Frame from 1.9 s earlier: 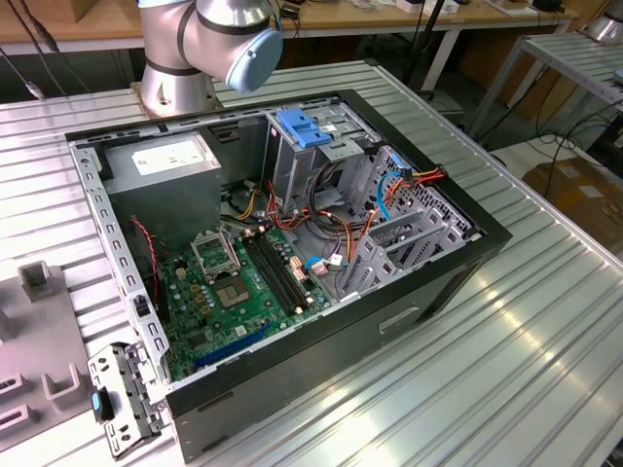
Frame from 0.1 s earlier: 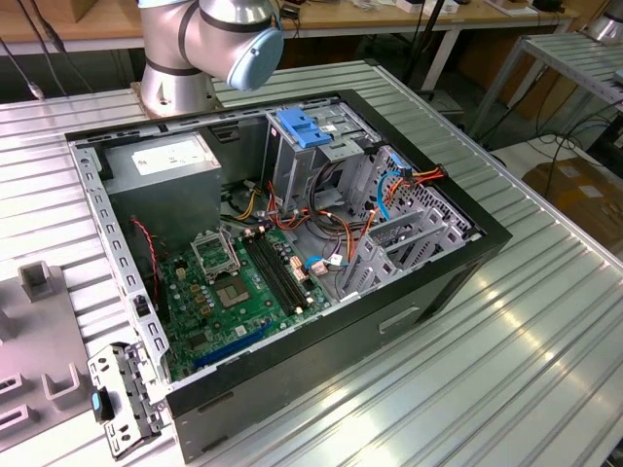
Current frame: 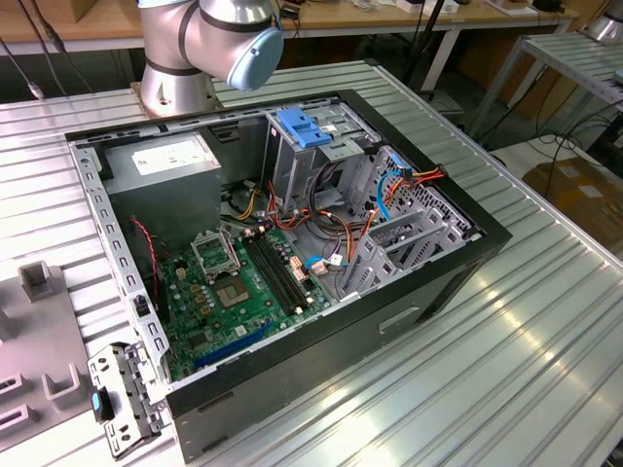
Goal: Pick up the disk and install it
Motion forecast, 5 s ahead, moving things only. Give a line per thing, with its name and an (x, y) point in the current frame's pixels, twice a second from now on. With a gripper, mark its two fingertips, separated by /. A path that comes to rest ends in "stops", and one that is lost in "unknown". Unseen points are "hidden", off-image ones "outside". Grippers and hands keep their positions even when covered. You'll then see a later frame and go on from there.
hard disk in blue caddy: hidden hidden (1, 154) (2, 146) (3, 136) (4, 125) (4, 114) (5, 104) (6, 98) (6, 92) (7, 87)

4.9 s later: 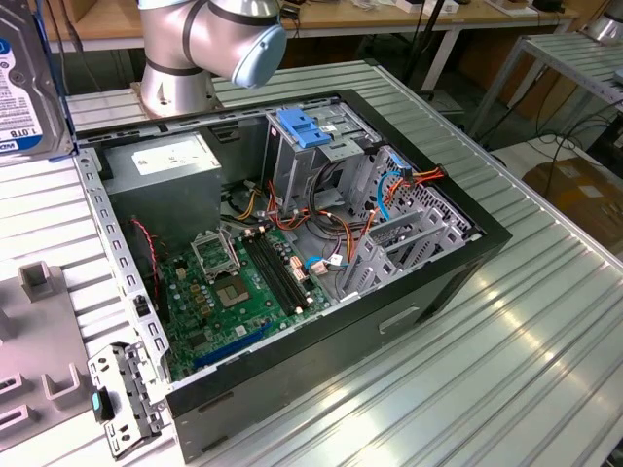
hard disk in blue caddy: (7, 88) (9, 84) (12, 82) (18, 81) (25, 81) (32, 83) (40, 85) (47, 86) (57, 88) (71, 87) (84, 85)
gripper: outside outside outside outside outside outside outside outside (1, 54)/(7, 71) (18, 53)/(25, 70) (31, 52)/(38, 69)

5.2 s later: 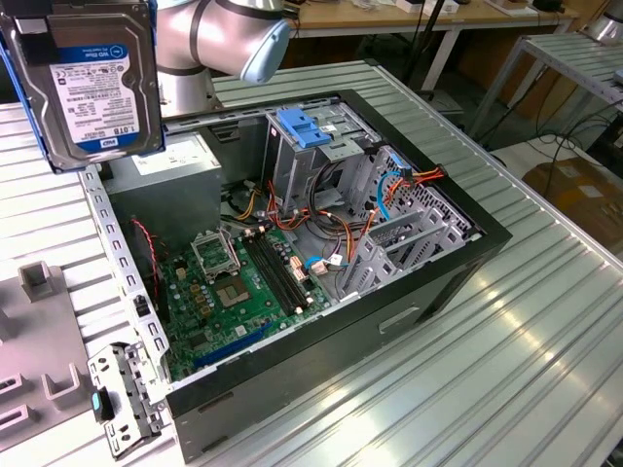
hard disk in blue caddy: (89, 85) (101, 83) (113, 82) (126, 82) (137, 81) (152, 79) (172, 79) (190, 77) (196, 77) stops
gripper: (40, 52)/(48, 68) (53, 51)/(62, 67) (71, 50)/(80, 66) (85, 49)/(94, 65) (97, 48)/(107, 64) (113, 47)/(123, 63) (134, 46)/(145, 61) (155, 46)/(166, 61) (160, 46)/(171, 60) stops

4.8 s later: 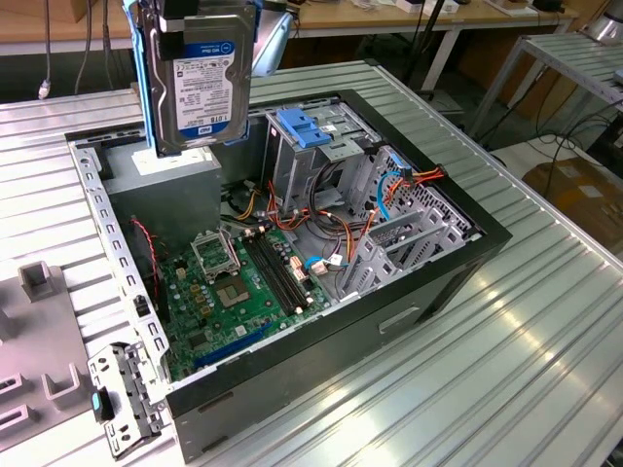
hard disk in blue caddy: (198, 77) (199, 79) (201, 81) (203, 83) (204, 85) (205, 87) (207, 89) (208, 90) (209, 92) stops
gripper: (162, 46)/(173, 60) (162, 46)/(174, 61) (164, 49)/(175, 63) (165, 51)/(177, 65) (166, 52)/(178, 67) (168, 55)/(180, 70) (169, 56)/(181, 71) (170, 58)/(182, 73) (172, 60)/(184, 75) stops

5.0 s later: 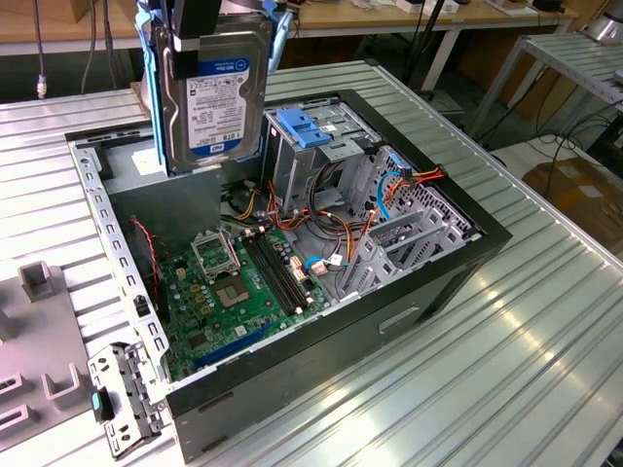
hard disk in blue caddy: (211, 96) (213, 98) (215, 101) (217, 104) (220, 107) (223, 110) (226, 113) (227, 115) (228, 116) stops
gripper: (174, 63)/(187, 79) (176, 65)/(189, 81) (178, 68)/(191, 85) (180, 71)/(193, 87) (182, 74)/(196, 91) (185, 78)/(199, 95) (187, 81)/(201, 98) (188, 82)/(202, 99) (188, 82)/(202, 100) (189, 84)/(203, 101) (191, 86)/(205, 104)

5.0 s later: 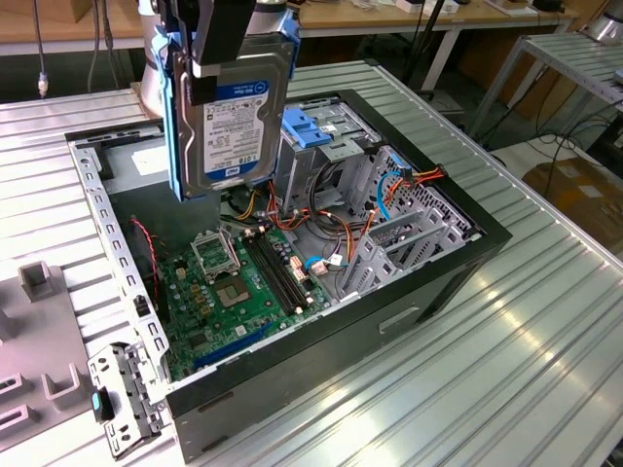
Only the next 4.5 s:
hard disk in blue caddy: (230, 119) (242, 133) (258, 137) (278, 134) (291, 138) (304, 141) (316, 145) (328, 146) (342, 146) (358, 145)
gripper: (191, 86)/(205, 104) (201, 100)/(216, 119) (217, 105)/(232, 124) (243, 101)/(259, 119) (264, 99)/(280, 116) (274, 107)/(291, 124) (285, 113)/(302, 132) (296, 116)/(314, 134) (319, 113)/(337, 131) (337, 113)/(355, 130)

